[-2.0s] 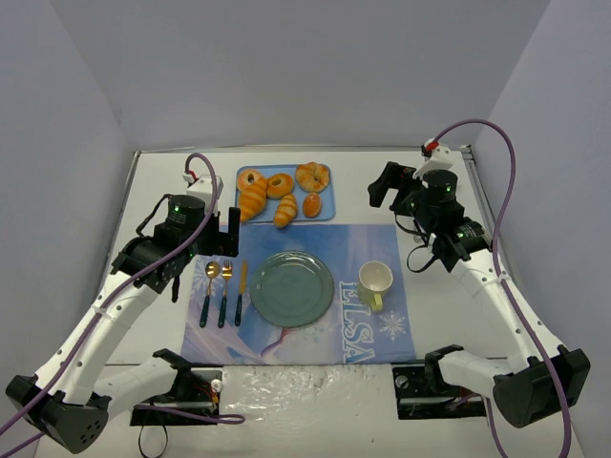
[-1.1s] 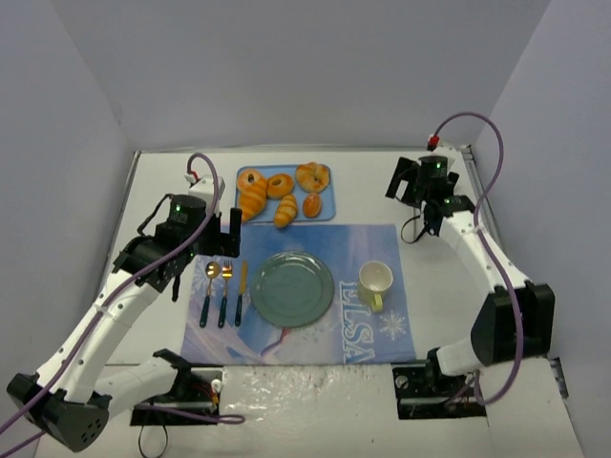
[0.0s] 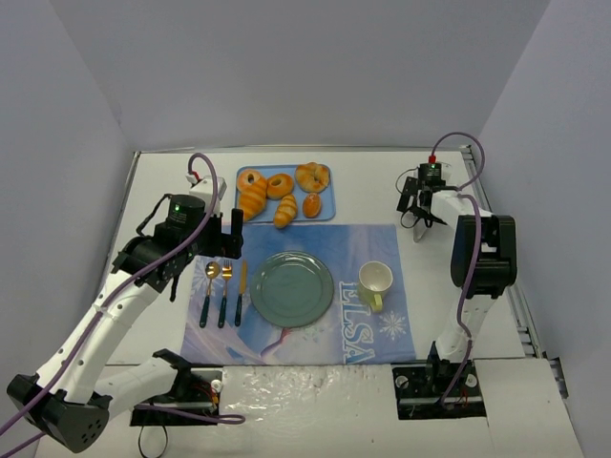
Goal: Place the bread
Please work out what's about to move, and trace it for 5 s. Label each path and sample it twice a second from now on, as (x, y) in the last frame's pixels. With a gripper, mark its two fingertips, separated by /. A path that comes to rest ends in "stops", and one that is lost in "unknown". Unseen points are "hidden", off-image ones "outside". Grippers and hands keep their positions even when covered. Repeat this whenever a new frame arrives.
metal tongs: (423, 212) (423, 212) (423, 212) (424, 212) (421, 205) (417, 194) (378, 192) (337, 200) (321, 209) (321, 218) (321, 221)
right gripper: (401, 211)/(428, 220) (406, 211)/(434, 222) (406, 209)/(434, 220) (412, 209)/(431, 217) (410, 206)/(427, 212) (405, 201)/(421, 206) (371, 202)/(386, 201) (332, 210)/(347, 204) (317, 221)/(332, 215) (315, 227)/(331, 221) (313, 230)/(331, 223)

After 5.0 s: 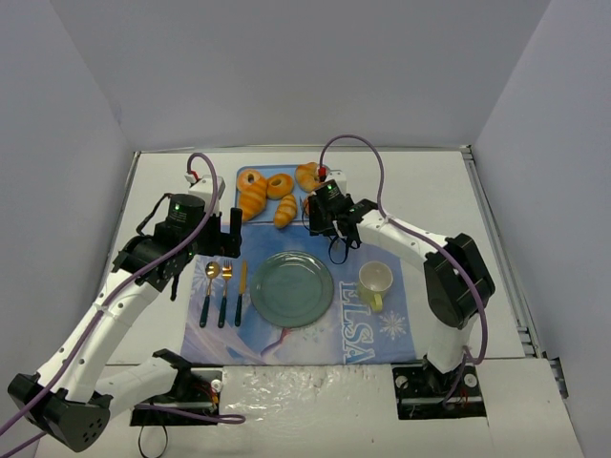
small oval bread roll: (312, 205) (313, 203) (310, 190) (292, 213) (279, 253) (279, 271) stops
metal tongs: (321, 221) (323, 221) (323, 212) (314, 234) (307, 268) (304, 285) (303, 285) (303, 282) (325, 251) (379, 205) (415, 182)
right gripper: (313, 230)/(331, 223) (317, 231)/(331, 225) (319, 225)/(333, 218) (314, 245)/(325, 235) (307, 277)/(314, 266) (301, 292)/(309, 280) (299, 293)/(309, 278) (300, 291)/(310, 275) (320, 262)/(333, 248) (372, 214)/(389, 209) (406, 191)/(425, 196)

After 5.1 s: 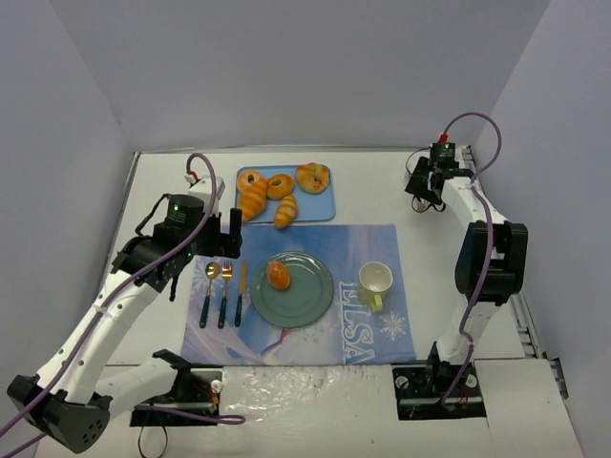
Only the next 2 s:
metal tongs: (417, 181) (427, 192) (427, 204) stops
right gripper: (409, 191)/(428, 198) (417, 194)/(438, 204) (411, 199)/(439, 211) (411, 197)/(442, 211) (416, 181)/(444, 194)

